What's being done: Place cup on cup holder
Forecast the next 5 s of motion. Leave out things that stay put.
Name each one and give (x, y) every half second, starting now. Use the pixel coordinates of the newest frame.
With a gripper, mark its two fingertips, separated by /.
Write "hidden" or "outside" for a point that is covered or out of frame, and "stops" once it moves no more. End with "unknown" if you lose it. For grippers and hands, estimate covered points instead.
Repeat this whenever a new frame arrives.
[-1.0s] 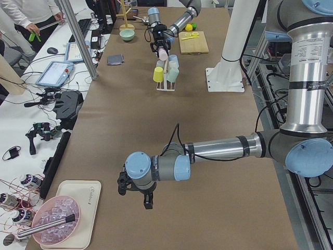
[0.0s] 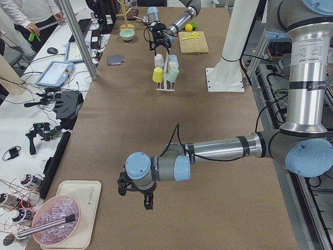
robot's left gripper: (151, 203)/(151, 184) (151, 203)/(151, 183) (151, 202)/(152, 183) (157, 204)/(157, 184) (159, 205)/(159, 185) (159, 203)/(159, 183) (156, 202)/(156, 182) (155, 201)/(156, 181) (151, 200)/(152, 180) (149, 199)/(150, 180) (151, 200)/(152, 180)
robot's right gripper: (169, 54)/(158, 56) (165, 49)/(154, 51) (162, 42)/(151, 43) (161, 34)/(150, 34) (171, 29)/(161, 30) (169, 27)/(162, 25) (161, 24)/(158, 19) (154, 21)/(152, 15) (152, 20)/(151, 14) (158, 21)/(156, 16) (162, 20)/(161, 15)

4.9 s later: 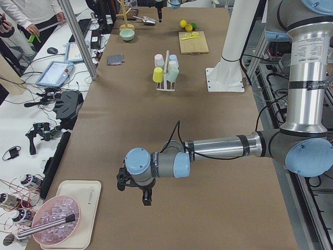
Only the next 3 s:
robot's left gripper: (151, 200)/(151, 180) (154, 199)/(154, 179) (155, 199)/(155, 179) (156, 198)/(156, 178) (158, 198)/(159, 179) stops
robot's right gripper: (161, 21)/(160, 16) (162, 17)/(162, 12) (166, 13)/(166, 9) (165, 11)/(166, 7) stops

